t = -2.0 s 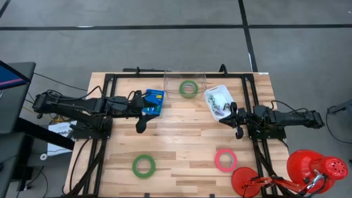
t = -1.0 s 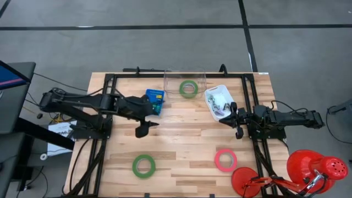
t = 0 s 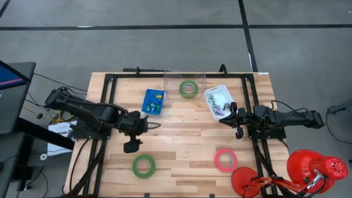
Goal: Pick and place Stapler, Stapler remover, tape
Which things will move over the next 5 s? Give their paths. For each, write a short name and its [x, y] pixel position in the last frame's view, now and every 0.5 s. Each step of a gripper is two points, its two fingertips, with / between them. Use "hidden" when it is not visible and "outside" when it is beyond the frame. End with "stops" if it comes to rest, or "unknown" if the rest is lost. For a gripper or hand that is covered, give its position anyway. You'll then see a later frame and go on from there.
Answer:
robot's left gripper: [142, 131]/[142, 143] [140, 139]/[141, 152] [142, 146]/[143, 158] [141, 146]/[143, 157] [138, 154]/[139, 166] [136, 158]/[136, 170] [136, 158]/[137, 170] stops

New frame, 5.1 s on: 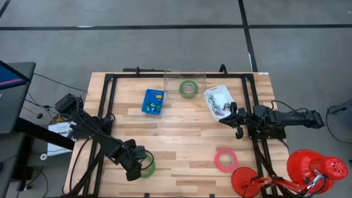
robot's left gripper: [138, 157]/[139, 169] [138, 157]/[140, 169] [138, 157]/[140, 169] [138, 157]/[140, 169] [139, 156]/[142, 168] [137, 153]/[142, 163] [136, 155]/[141, 165] [137, 155]/[141, 163] [138, 156]/[140, 161] [138, 157]/[140, 160] [143, 158]/[145, 161]

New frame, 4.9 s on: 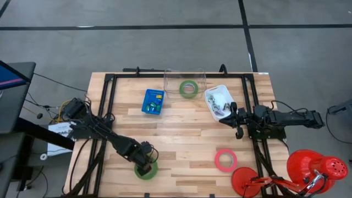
green tape roll: [146, 168] [158, 161] [162, 140] [166, 119] [170, 101] [170, 96] [172, 89] [172, 85] [171, 75] [178, 69] [180, 73]
robot's left gripper: [141, 159]/[143, 162] [153, 152]/[155, 155] [163, 138]/[165, 140] [169, 119]/[170, 121] [164, 95]/[166, 96] [165, 88]/[166, 91] [168, 79]/[169, 82] [167, 76]/[168, 80] [165, 66]/[167, 69] [173, 61]/[175, 63] [175, 66]/[177, 68]

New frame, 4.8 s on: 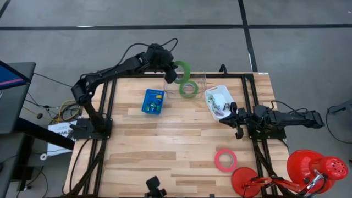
green tape roll: [181, 72] [179, 75] [179, 80] [178, 81] [175, 83] stops
robot's left gripper: [175, 64]/[177, 66] [175, 69]/[176, 71] [175, 74]/[176, 76] [173, 73]/[176, 76] [172, 71]/[177, 77] [172, 65]/[177, 71] [174, 65]/[178, 71] [177, 85]/[178, 89] [168, 110]/[168, 111] [162, 130]/[162, 130] [157, 138]/[157, 138]

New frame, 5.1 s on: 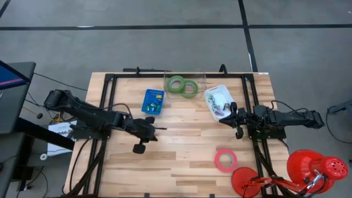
robot's left gripper: [157, 141]/[157, 141] [153, 141]/[153, 141] [146, 138]/[146, 138] [145, 133]/[145, 133] [144, 127]/[144, 127] [142, 126]/[142, 126] [141, 122]/[141, 122] [139, 120]/[139, 120] stops

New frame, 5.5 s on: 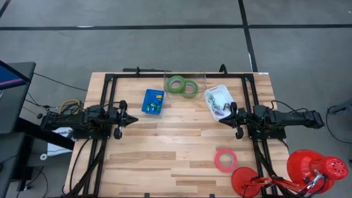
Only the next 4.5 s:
robot's right gripper: [219, 121]/[219, 121] [221, 117]/[221, 117] [230, 109]/[230, 109] [240, 100]/[240, 100] [242, 97]/[242, 97] [232, 104]/[232, 104] [221, 116]/[221, 116] [218, 130]/[218, 130] [216, 147]/[216, 147] [217, 152]/[217, 151]

